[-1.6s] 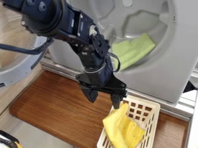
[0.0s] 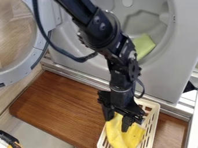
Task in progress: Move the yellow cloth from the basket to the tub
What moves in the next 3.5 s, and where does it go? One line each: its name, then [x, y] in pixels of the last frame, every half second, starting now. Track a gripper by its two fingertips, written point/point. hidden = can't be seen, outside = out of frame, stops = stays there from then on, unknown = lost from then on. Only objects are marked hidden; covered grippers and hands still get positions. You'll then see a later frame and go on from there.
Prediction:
yellow cloth: [124, 131] [127, 134] [131, 124] [132, 96] [129, 67] [124, 43] [111, 41] [107, 41]
black robot gripper: [108, 121]/[124, 132] [118, 123]/[125, 129] [124, 107]/[129, 112] [124, 75]/[129, 79] [121, 45]/[126, 48] [114, 20]/[118, 23] [108, 20]/[111, 23] [105, 20]/[117, 29]

